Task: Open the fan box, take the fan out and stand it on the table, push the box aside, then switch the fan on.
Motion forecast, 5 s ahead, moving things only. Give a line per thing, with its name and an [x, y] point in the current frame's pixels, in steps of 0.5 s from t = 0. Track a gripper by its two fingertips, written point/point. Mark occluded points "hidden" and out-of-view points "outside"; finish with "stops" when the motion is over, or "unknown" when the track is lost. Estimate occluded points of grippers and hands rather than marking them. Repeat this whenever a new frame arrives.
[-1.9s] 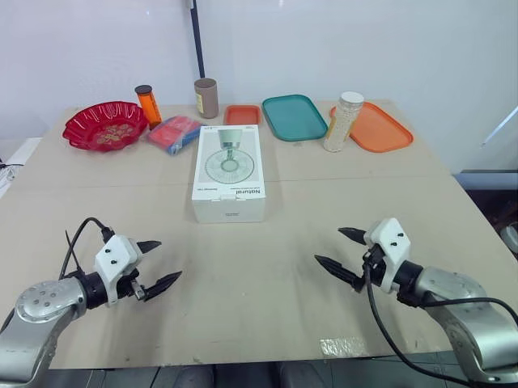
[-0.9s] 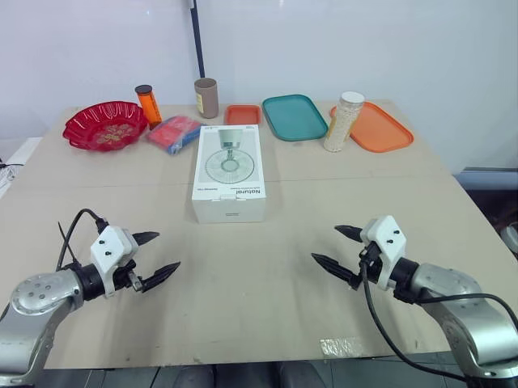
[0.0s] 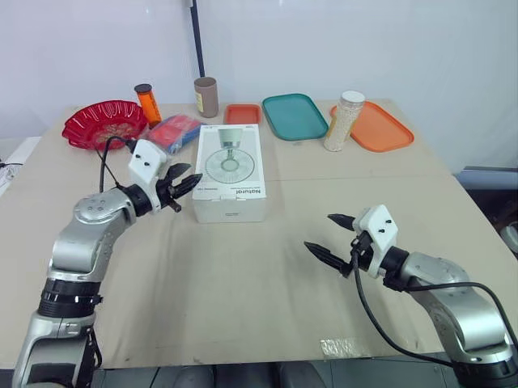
white fan box: [230, 175] [230, 175] [230, 175] [230, 175] [230, 175] [230, 175] [230, 175] [230, 175] [230, 175] [230, 181] [231, 188]
left gripper: [191, 166]/[202, 174] [205, 172]/[208, 175] [212, 176]/[214, 177] [212, 177]/[213, 178] [213, 177]/[214, 179] [215, 177]/[216, 179] [216, 177]/[217, 179] [218, 177]/[220, 179] stops
right gripper: [327, 216]/[304, 242] [324, 213]/[301, 239] [321, 213]/[296, 238] [287, 185]/[265, 217] [267, 175]/[246, 206] [252, 171]/[231, 199] [251, 168]/[230, 196] [255, 166]/[235, 192] [265, 183]/[246, 213] [263, 206]/[248, 240] [259, 229]/[248, 265]

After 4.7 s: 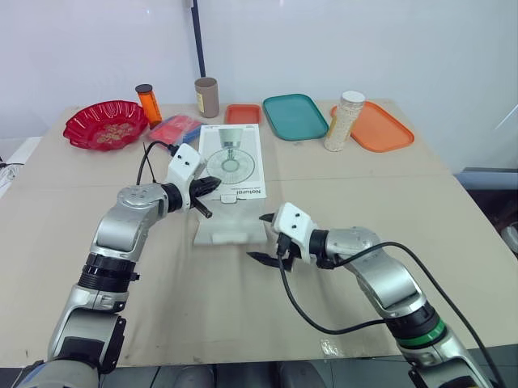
left gripper: [220, 179]/[222, 181] [220, 181]/[221, 183] [220, 182]/[221, 184] [222, 183]/[222, 184] [224, 183]/[225, 185] [220, 165]/[222, 167] [192, 170]/[194, 172] [178, 182]/[179, 185] [181, 183]/[183, 186] [192, 183]/[194, 185] [205, 183]/[207, 185]
right gripper: [259, 217]/[246, 253] [260, 223]/[247, 257] [265, 211]/[248, 241] [268, 209]/[250, 235] [261, 214]/[242, 239] [259, 216]/[241, 243] [256, 205]/[238, 231] [253, 192]/[234, 215] [251, 183]/[231, 202] stops

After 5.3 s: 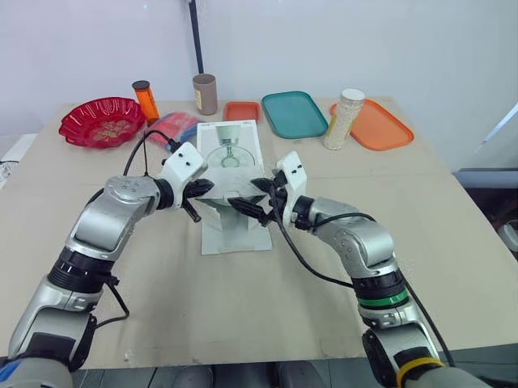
right gripper: [250, 180]/[227, 200] [252, 174]/[229, 196] [250, 190]/[229, 218] [225, 211]/[223, 215] [240, 213]/[238, 215] [248, 219]/[247, 221] [238, 208]/[237, 210] [258, 205]/[257, 207] [253, 195]/[251, 197] [232, 194]/[230, 197] [248, 207]/[246, 210]

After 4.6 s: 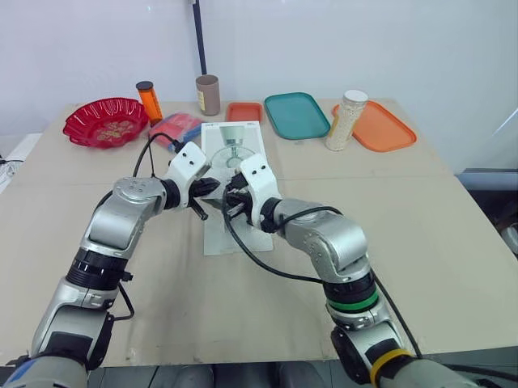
left gripper: [219, 182]/[221, 183] [219, 182]/[221, 183] [219, 183]/[221, 184] [218, 184]/[220, 186] [217, 185]/[219, 187] [216, 184]/[217, 186] [211, 181]/[213, 182] [214, 198]/[215, 200] [219, 209]/[221, 211] [230, 212]/[231, 214] [216, 211]/[218, 213]
right gripper: [227, 194]/[225, 197] [253, 210]/[251, 213] [282, 205]/[280, 209] [275, 197]/[273, 200] [272, 181]/[270, 184] [270, 167]/[267, 170] [260, 171]/[257, 174] [254, 175]/[252, 178] [251, 178]/[249, 180] stops

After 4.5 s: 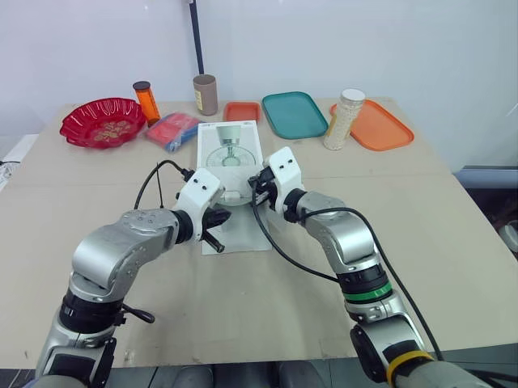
left gripper: [230, 212]/[231, 214] [216, 211]/[218, 213] [203, 209]/[205, 211] [213, 208]/[215, 210] [217, 208]/[218, 210] [195, 211]/[197, 212] [194, 206]/[195, 207] [199, 199]/[201, 201] [199, 197]/[201, 200] [199, 212]/[201, 214] [200, 230]/[201, 232]
right gripper: [250, 178]/[248, 180] [248, 179]/[247, 181] [247, 180]/[245, 183] [246, 181]/[244, 183] [244, 181]/[243, 183] [243, 181]/[242, 184] [243, 182]/[241, 184] [242, 180]/[241, 183] [241, 181]/[240, 183] stops

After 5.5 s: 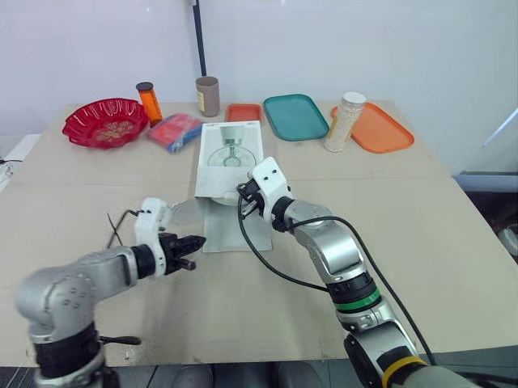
left gripper: [205, 238]/[206, 239] [213, 219]/[215, 221] [219, 213]/[220, 215] [228, 208]/[230, 210] [231, 203]/[233, 205] [225, 201]/[227, 203] [226, 200]/[228, 202] [230, 199]/[232, 201] [234, 195]/[236, 197] [233, 189]/[236, 191] [232, 188]/[237, 191]

